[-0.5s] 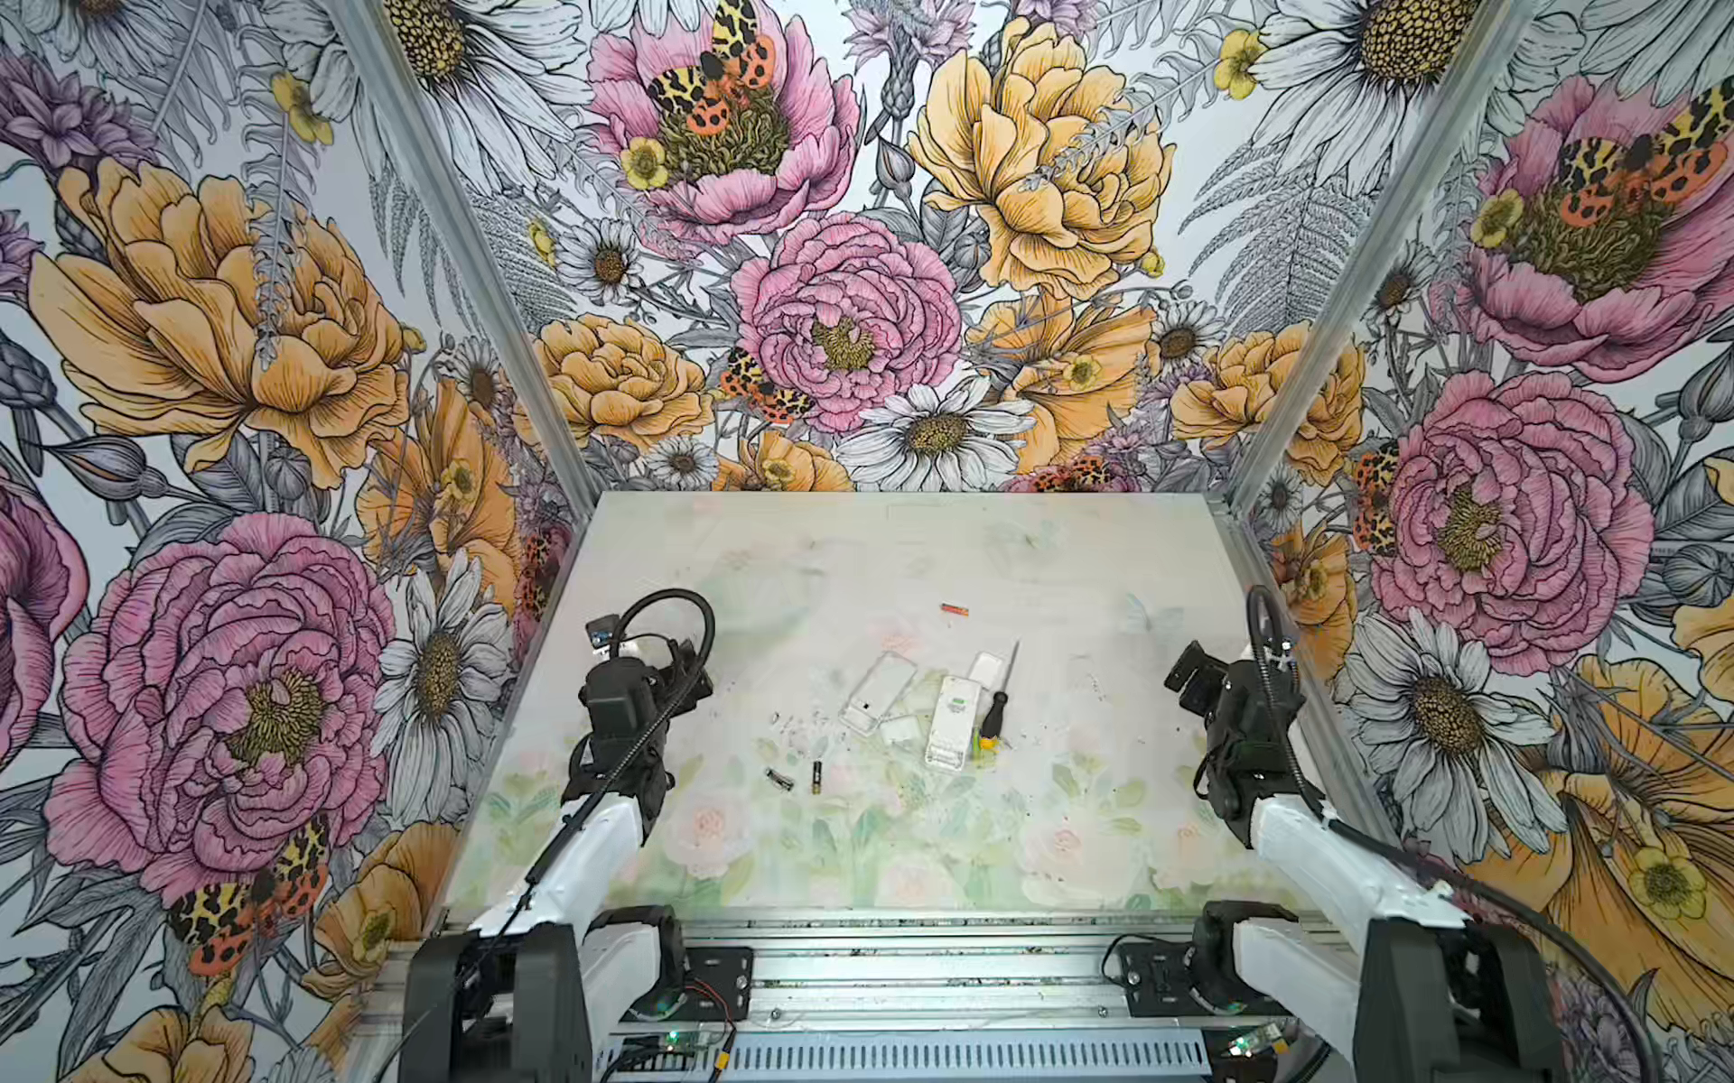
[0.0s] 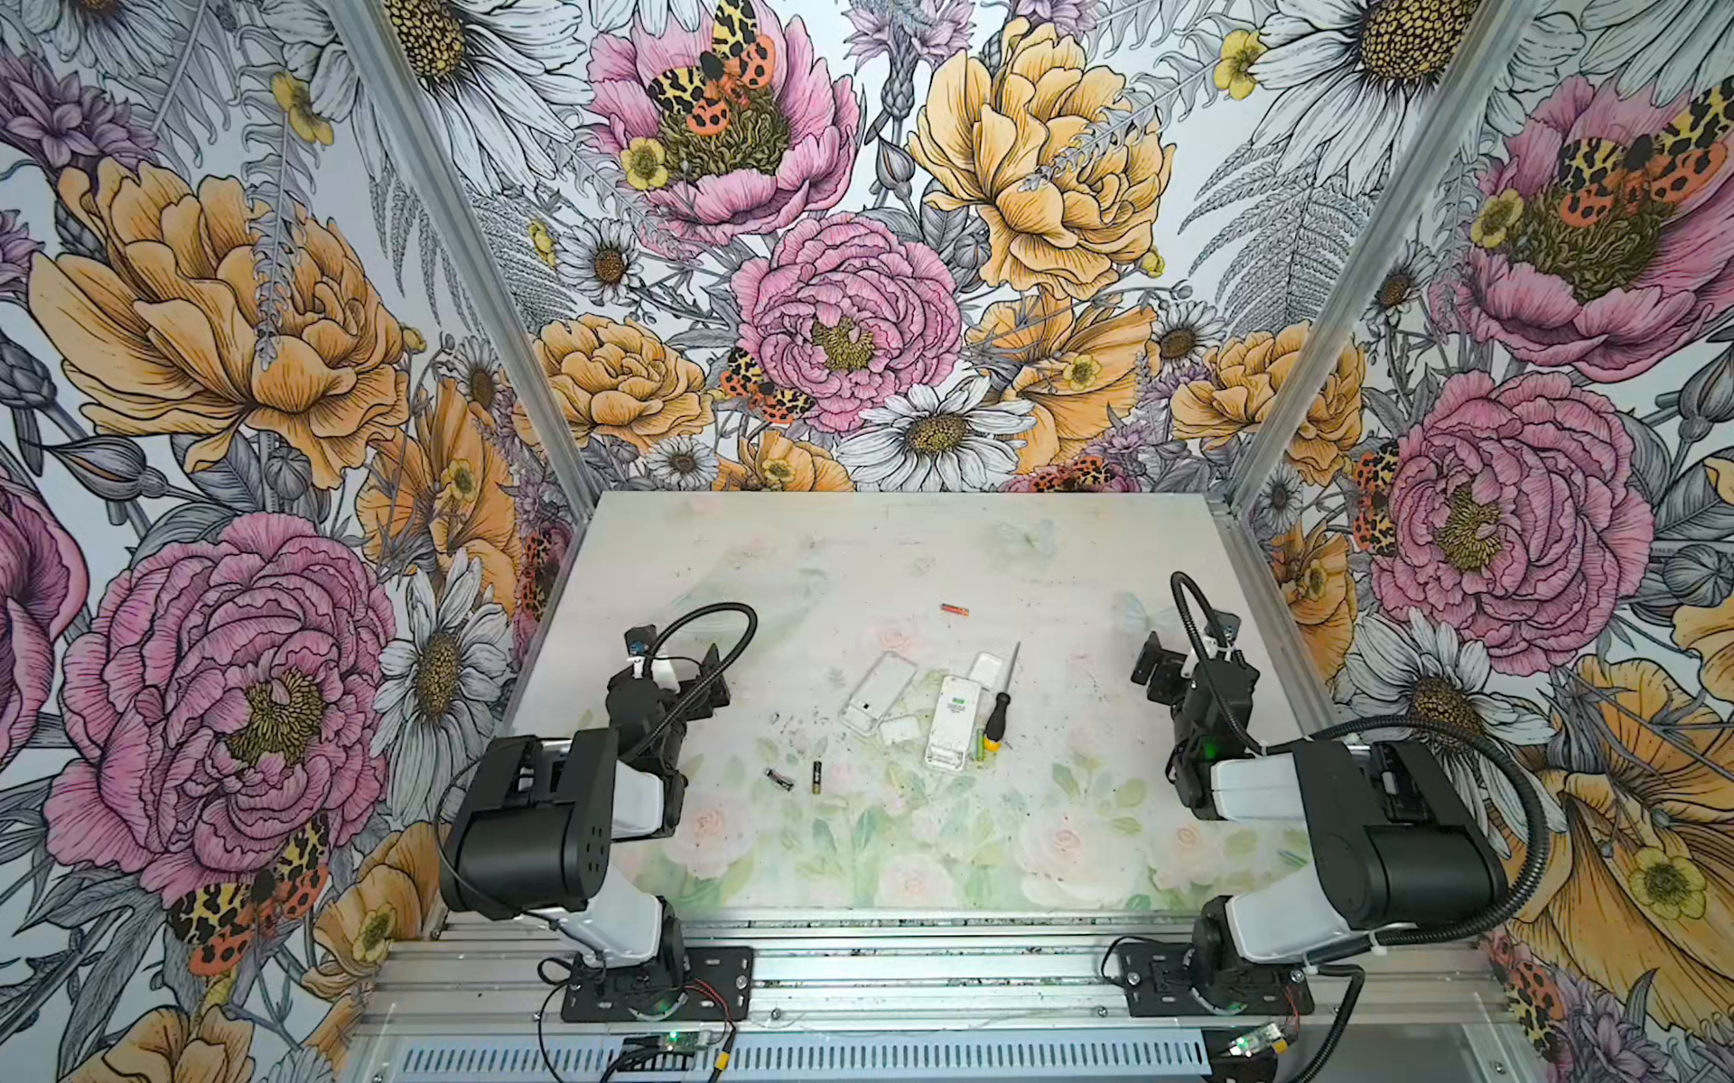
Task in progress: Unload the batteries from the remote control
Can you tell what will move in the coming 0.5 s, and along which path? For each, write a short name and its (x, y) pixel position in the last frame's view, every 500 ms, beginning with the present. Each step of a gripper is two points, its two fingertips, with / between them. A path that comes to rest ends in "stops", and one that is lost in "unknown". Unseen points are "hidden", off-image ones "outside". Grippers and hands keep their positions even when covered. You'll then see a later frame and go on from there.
robot's left gripper: (649, 659)/(713, 648) (658, 622)/(724, 617)

